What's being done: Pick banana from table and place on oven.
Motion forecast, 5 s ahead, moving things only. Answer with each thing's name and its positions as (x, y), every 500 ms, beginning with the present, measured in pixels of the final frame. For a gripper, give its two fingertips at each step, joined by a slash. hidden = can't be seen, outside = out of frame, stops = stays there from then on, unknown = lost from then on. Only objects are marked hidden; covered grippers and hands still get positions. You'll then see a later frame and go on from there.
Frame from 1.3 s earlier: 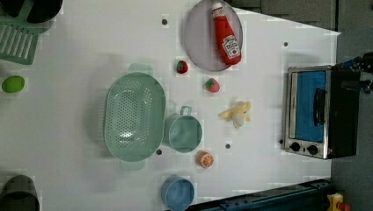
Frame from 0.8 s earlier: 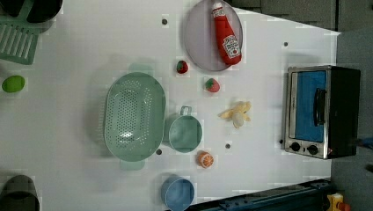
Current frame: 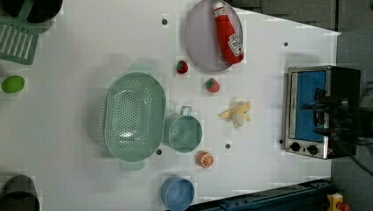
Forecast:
peeled toy banana: (237, 114) (237, 114) (237, 114) (236, 113) (235, 110) (240, 109) (295, 104) (334, 100) (347, 102) (357, 110) (353, 117)
black robot gripper: (301, 108)/(315, 131) (258, 111)/(274, 129) (244, 110)/(259, 127) (231, 109)/(245, 124) (233, 107)/(241, 114) (241, 107)/(248, 113) (297, 100)/(305, 108) (338, 95)/(346, 104) (350, 96)/(358, 104) (359, 105)/(366, 112) (355, 112)/(362, 118)

